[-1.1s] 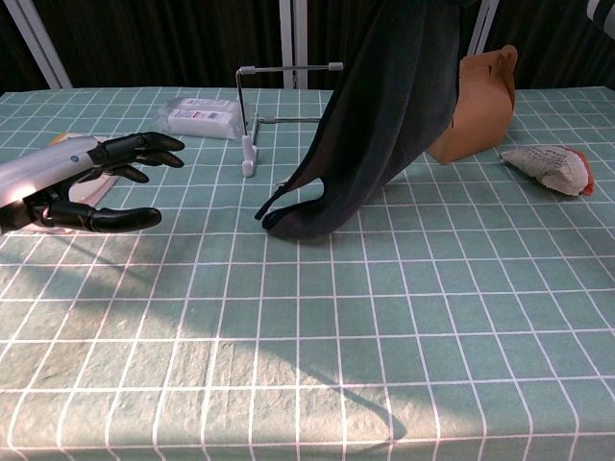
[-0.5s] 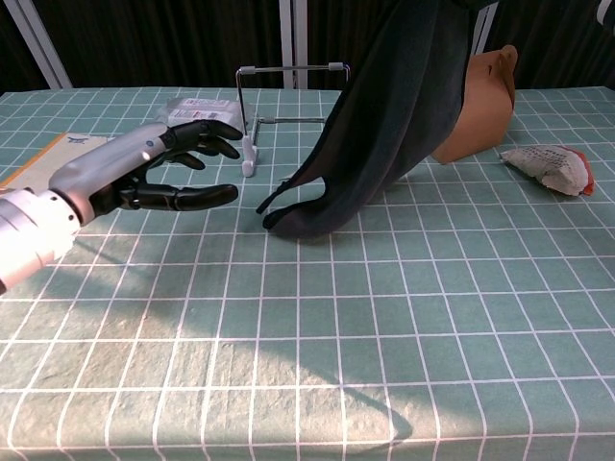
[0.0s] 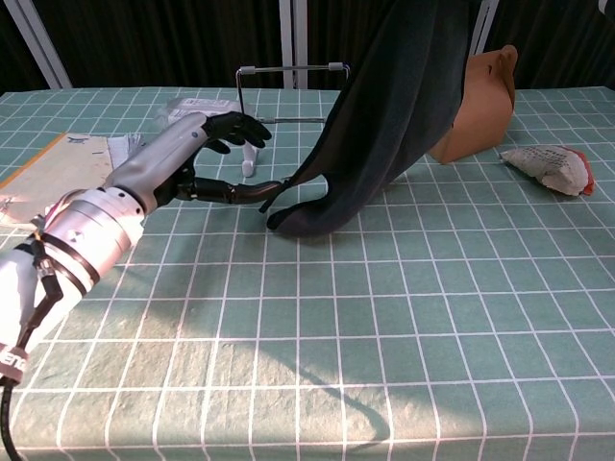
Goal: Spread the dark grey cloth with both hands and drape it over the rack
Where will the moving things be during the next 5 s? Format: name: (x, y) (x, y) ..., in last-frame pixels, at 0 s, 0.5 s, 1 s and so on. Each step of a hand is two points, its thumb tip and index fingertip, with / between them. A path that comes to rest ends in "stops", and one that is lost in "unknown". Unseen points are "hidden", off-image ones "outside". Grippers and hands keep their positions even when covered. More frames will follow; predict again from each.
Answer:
dark grey cloth: (390, 106) (384, 106) (381, 106) (380, 108) (369, 110) (349, 113) (325, 117) (297, 97) (286, 81) (286, 70) (282, 61)
left robot hand: (283, 186)/(271, 136) (313, 182)/(297, 141) (321, 172)/(303, 153) (305, 177)/(301, 161) (269, 163)/(272, 144) (228, 135)/(230, 111) (186, 89)/(184, 67) (146, 43)/(145, 22) outside outside outside

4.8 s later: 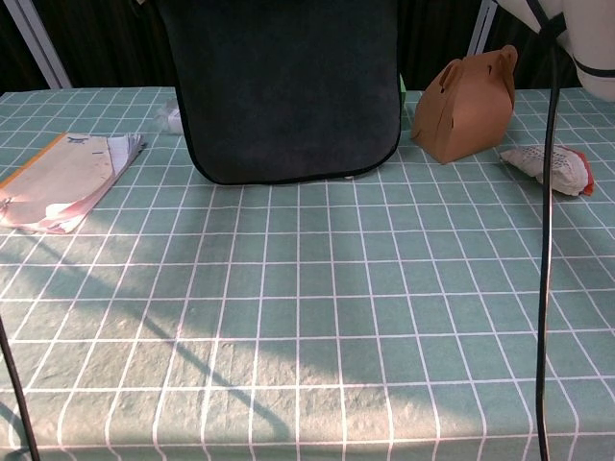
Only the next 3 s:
dark grey cloth: (283, 62) (280, 58) (279, 58) (282, 73) (289, 92) (293, 104) (293, 104)

